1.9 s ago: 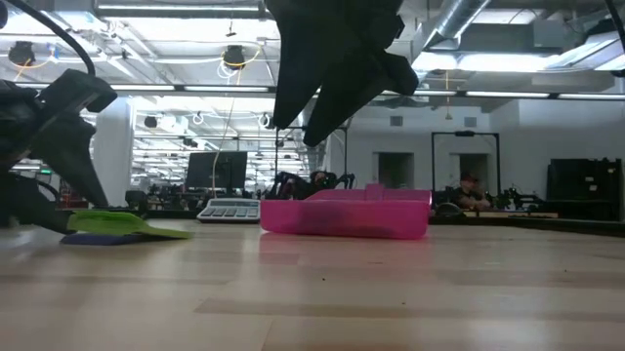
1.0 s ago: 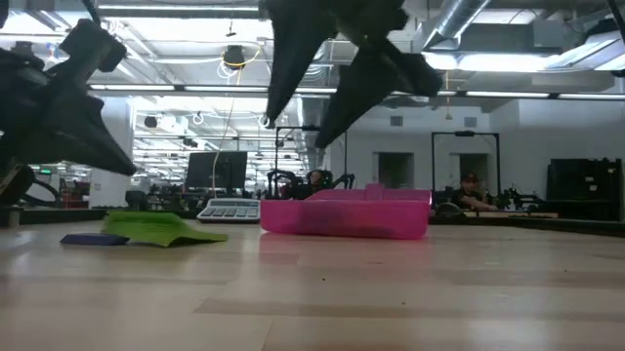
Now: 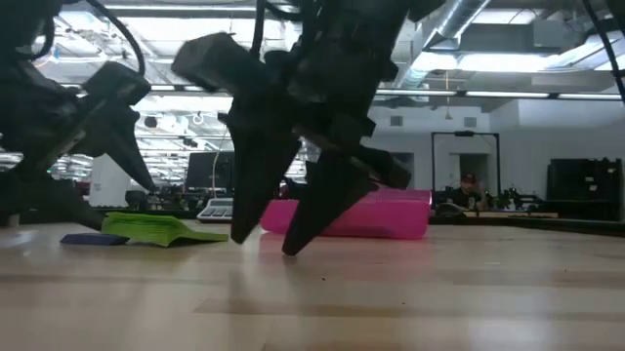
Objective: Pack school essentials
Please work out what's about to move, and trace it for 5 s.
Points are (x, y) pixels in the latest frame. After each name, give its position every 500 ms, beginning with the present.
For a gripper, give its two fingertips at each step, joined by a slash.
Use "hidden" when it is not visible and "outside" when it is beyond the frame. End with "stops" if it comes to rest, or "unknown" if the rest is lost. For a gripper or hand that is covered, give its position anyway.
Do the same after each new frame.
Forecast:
green sticky note pad: (160, 230) (158, 230) (155, 229) (152, 229) (152, 229) (152, 229) (146, 224) (152, 220) (167, 217) (210, 90) (241, 12)
robot's left gripper: (108, 229)/(149, 190) (122, 224)/(156, 191) (111, 229)/(147, 196) (103, 233)/(140, 201) (104, 231)/(141, 197) (104, 230)/(141, 196) (96, 237)/(134, 204) (110, 242)/(142, 214) (130, 227)/(132, 225) (198, 98)/(198, 97) outside
robot's right gripper: (234, 239)/(290, 253) (225, 228)/(270, 239) (192, 227)/(237, 241) (169, 206)/(212, 227) (182, 208)/(225, 227) (215, 234)/(222, 236) (163, 251)/(165, 252) (158, 252)/(159, 252) (209, 175)/(210, 175) outside/(354, 34) outside/(315, 19)

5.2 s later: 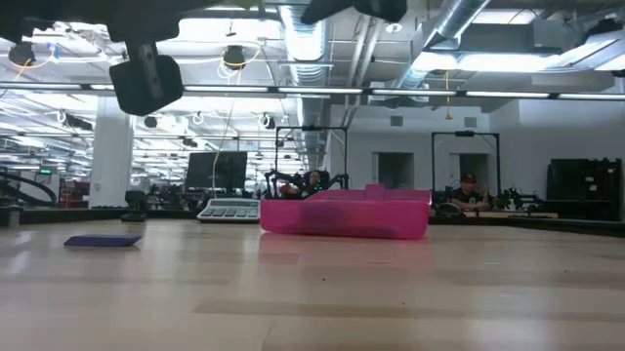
green sticky note pad: (248, 2) (247, 1) (313, 61) (380, 121) (396, 184) (378, 192) (377, 190) (387, 194) (395, 198) (394, 180) (390, 173)
robot's left gripper: outside outside (229, 15)/outside (221, 73)/(224, 10) (221, 71)/(225, 13) (223, 75)/(228, 19) (224, 75)/(229, 19) (224, 77)/(230, 21) (215, 90)/(223, 35) (215, 92)/(222, 37) (214, 95)/(222, 40)
robot's right gripper: outside/(304, 13) outside (307, 11)/(307, 12) (387, 100)/(387, 100) (405, 171)/(405, 171) (379, 180)/(379, 180) (390, 175)/(390, 176) (393, 188)/(394, 188) (397, 191)/(405, 194) (400, 163)/(400, 164) (406, 160)/(406, 160)

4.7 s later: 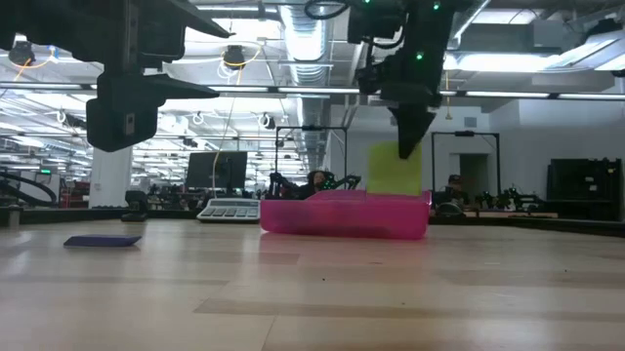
dark blue eraser: (103, 241) (103, 241) (103, 241) (103, 241) (103, 241) (103, 241) (103, 241) (100, 240) (92, 236) (142, 177) hidden
robot's left gripper: (215, 92)/(222, 38) (214, 95)/(222, 40) (212, 99)/(221, 45) (212, 100)/(221, 46) (208, 98)/(217, 43) (119, 191)/(105, 159) (111, 214)/(75, 214) (111, 258)/(82, 270) (98, 259)/(95, 260) (149, 189)/(147, 188) outside
robot's right gripper: (405, 160)/(405, 160) (399, 164)/(400, 164) (404, 184)/(404, 184) (396, 187)/(397, 184) (389, 181)/(390, 181) (394, 144)/(392, 152) (420, 132)/(414, 143) (419, 131)/(414, 142) (415, 127)/(411, 139) (419, 38)/(420, 62) outside

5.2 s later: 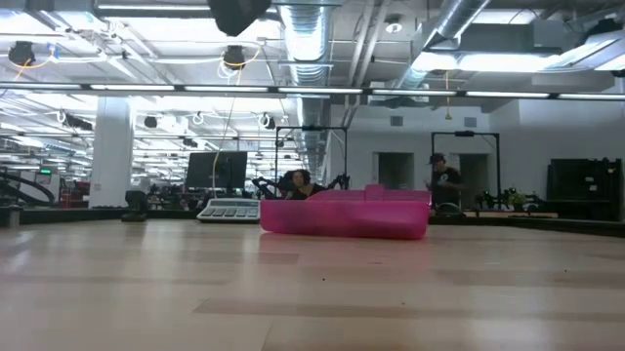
robot's left gripper: outside outside outside outside outside outside outside outside (272, 29)/outside (255, 42)/outside (253, 48)/outside
robot's right gripper: outside outside outside outside outside outside outside outside (405, 128)/(405, 128) (397, 188)/(397, 186) (392, 202)/(390, 190)

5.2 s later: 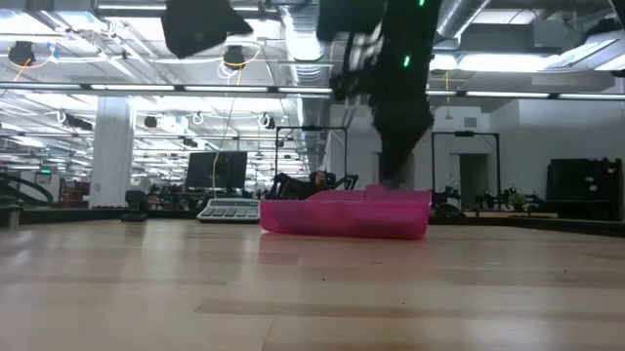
robot's left gripper: (249, 40)/outside outside outside outside outside outside outside outside (252, 47)/(265, 20) (289, 119)/(297, 107) (295, 195)/(295, 195)
robot's right gripper: (392, 183)/(389, 170) (424, 25)/(423, 34) outside outside/(524, 23) outside outside (489, 49)/(499, 66) (452, 134)/(461, 140) (447, 185)/(456, 190) (423, 207)/(431, 211) (417, 206)/(425, 211)

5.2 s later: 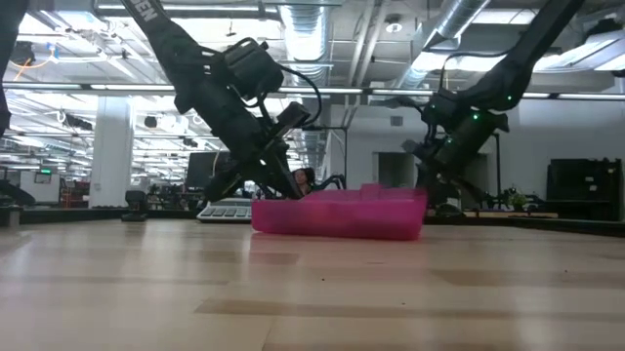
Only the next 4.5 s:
pink plastic pencil box: (340, 214) (334, 201) (318, 202) (309, 211) (308, 214) (311, 207) (313, 196) (303, 180) (275, 175) (262, 174)
robot's left gripper: (297, 196)/(297, 196) (296, 197)/(296, 197) (299, 193)/(299, 193) (278, 159)/(278, 159) (211, 186)/(211, 186) (200, 193)/(200, 193) (219, 217)/(219, 217) (230, 212)/(230, 212) (218, 182)/(218, 182) (126, 188)/(126, 188)
robot's right gripper: (410, 205)/(417, 210) (396, 171)/(403, 177) (385, 138)/(390, 146) (384, 137)/(388, 145) (413, 193)/(420, 195) (390, 203)/(396, 207) (367, 172)/(373, 176) (339, 136)/(344, 144) (316, 154)/(321, 162) (297, 126)/(302, 135)

